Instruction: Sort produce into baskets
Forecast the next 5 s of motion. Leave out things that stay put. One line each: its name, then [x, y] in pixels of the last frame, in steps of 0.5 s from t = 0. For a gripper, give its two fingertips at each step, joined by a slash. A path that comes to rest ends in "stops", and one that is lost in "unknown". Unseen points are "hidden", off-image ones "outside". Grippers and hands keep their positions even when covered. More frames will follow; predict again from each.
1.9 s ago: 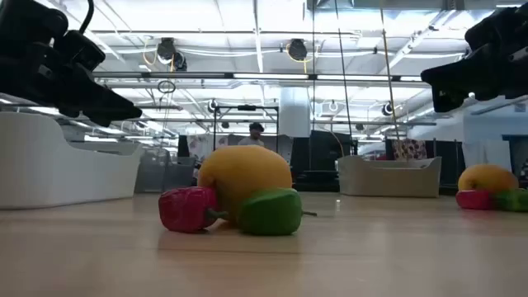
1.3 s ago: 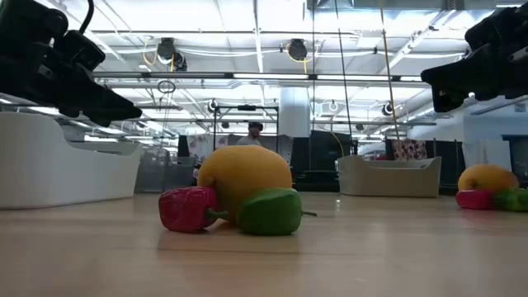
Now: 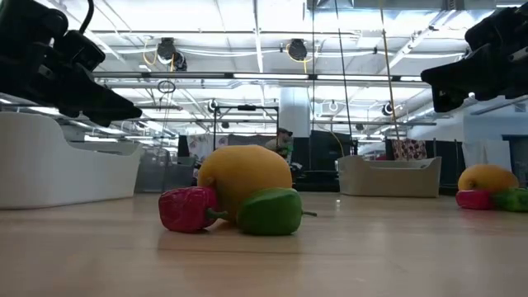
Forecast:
robot's left gripper: [140, 116]/[131, 109] [140, 116]/[131, 109] [140, 116]/[131, 109] [140, 116]/[131, 109] [145, 116]/[140, 112] [154, 69]/[149, 58] [204, 48]/[200, 39] [254, 94]/[248, 91] [252, 129]/[245, 128] [249, 167]/[238, 171] [248, 174]/[235, 176]
robot's right gripper: [421, 76]/[421, 76] [421, 76]/[421, 76] [421, 76]/[421, 76] [421, 76]/[421, 76] [419, 72]/[419, 72] [406, 77]/[405, 78] [389, 70]/[386, 74] [390, 67]/[380, 77] [325, 89]/[318, 92] [309, 91]/[303, 93] [311, 93]/[304, 95]

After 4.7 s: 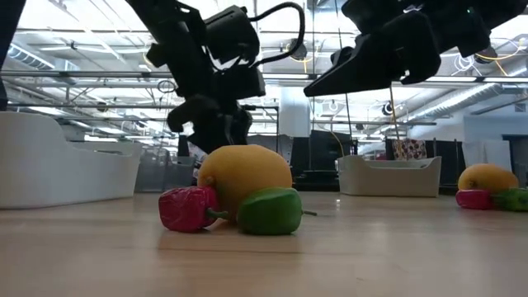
yellow lemon: hidden hidden hidden hidden hidden [224, 116] [185, 108] [154, 137] [150, 170] [147, 177] [148, 177]
robot's left gripper: [251, 170]/[239, 175] [245, 177]/[231, 180] [240, 188]/[225, 191] [240, 197]/[225, 200] [241, 196]/[230, 199] [241, 143]/[233, 143] [185, 115]/[189, 118] [159, 139]/[166, 145] [159, 140]/[169, 148] [202, 131]/[210, 130] [251, 142]/[260, 141]

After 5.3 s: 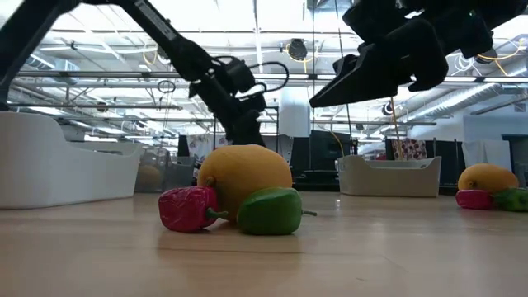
yellow lemon: hidden hidden hidden hidden hidden [199, 127] [169, 136] [171, 156] [170, 173] [164, 176] [163, 176]
robot's left gripper: [260, 158]/[267, 156] [260, 178]/[267, 178] [255, 184]/[261, 184] [254, 185]/[260, 186] [251, 169]/[256, 167] [193, 121]/[197, 116] [165, 142]/[171, 143] [167, 142]/[177, 144] [165, 143]/[177, 145] [179, 143]/[189, 138] [229, 113]/[229, 100]
robot's right gripper: [316, 104]/[309, 105] [316, 115]/[310, 115] [316, 117]/[310, 117] [316, 117]/[310, 117] [316, 117]/[310, 117] [316, 116]/[310, 116] [311, 109]/[306, 110] [310, 108]/[306, 110] [310, 108]/[306, 110] [305, 97]/[302, 101] [315, 80]/[308, 93]

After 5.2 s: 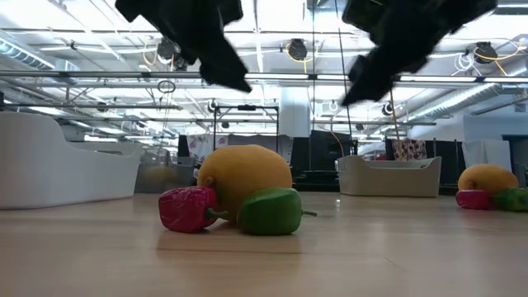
orange mango: [488, 181] [488, 181] [488, 181] [484, 182] [477, 183] [446, 172] [380, 146] [315, 119] [268, 125] [226, 139] [184, 153]
robot's left gripper: [252, 90]/[247, 72] [298, 50]/[299, 35] [312, 76]/[319, 69] [314, 71]/[322, 62] [310, 88]/[317, 81] [303, 103]/[309, 100] [250, 98]/[258, 98] [194, 88]/[208, 98] [121, 85]/[142, 100] [102, 90]/[123, 107] [92, 90]/[110, 109]
robot's right gripper: [355, 92]/[345, 106] [524, 102]/[501, 107] [526, 107]/[491, 108] outside/[479, 152] [511, 171]/[463, 166] [496, 198]/[452, 191] [473, 195]/[443, 189] [329, 137]/[320, 130] [214, 93]/[224, 97] [154, 115]/[169, 121] [160, 127]/[179, 133]

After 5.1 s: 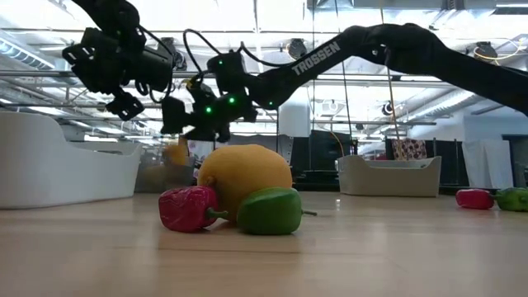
orange mango: [176, 156] [174, 174] stops
yellow lemon: hidden hidden hidden hidden hidden hidden hidden hidden hidden [526, 188] [429, 119]
robot's left gripper: [93, 90]/[111, 109] [93, 89]/[110, 109] [126, 114]/[138, 130] [198, 123]/[208, 126] [238, 81]/[225, 62] [298, 66]/[284, 37] [327, 69]/[318, 37] [326, 71]/[317, 40] [325, 73]/[316, 43] [319, 81]/[307, 51] [322, 68]/[305, 32]
robot's right gripper: [163, 129]/[183, 136] [169, 120]/[190, 126] [276, 108]/[285, 113] [334, 59]/[329, 77] [468, 79]/[463, 87] outside outside outside outside outside [452, 141]/[410, 152]

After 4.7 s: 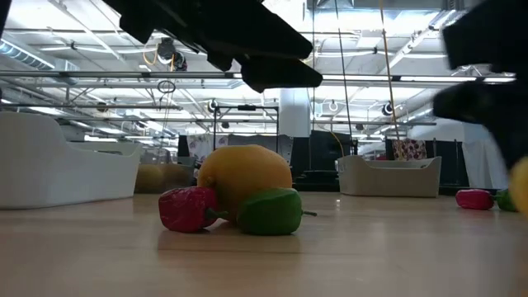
yellow lemon: [526, 188] [364, 73] [329, 44] [310, 33] [291, 41] [242, 65] [192, 89] [146, 115] [143, 152] [146, 169] [146, 171]
robot's left gripper: [319, 80]/[307, 51] [323, 52]/[299, 14] outside/[303, 4] [326, 32]/[300, 53] [322, 38]/[301, 55] [296, 52]/[278, 65] [205, 93]/[190, 105] [148, 121]/[146, 125] [135, 135]/[135, 139] [164, 128]/[166, 129] [232, 65]/[225, 42]
robot's right gripper: outside [367, 74]/[342, 97] [331, 34]/[312, 70] [298, 20]/[286, 59] [296, 23]/[284, 64] [317, 49]/[309, 90] [350, 101]/[347, 116] [360, 86]/[354, 106] [418, 74]/[399, 102] outside outside

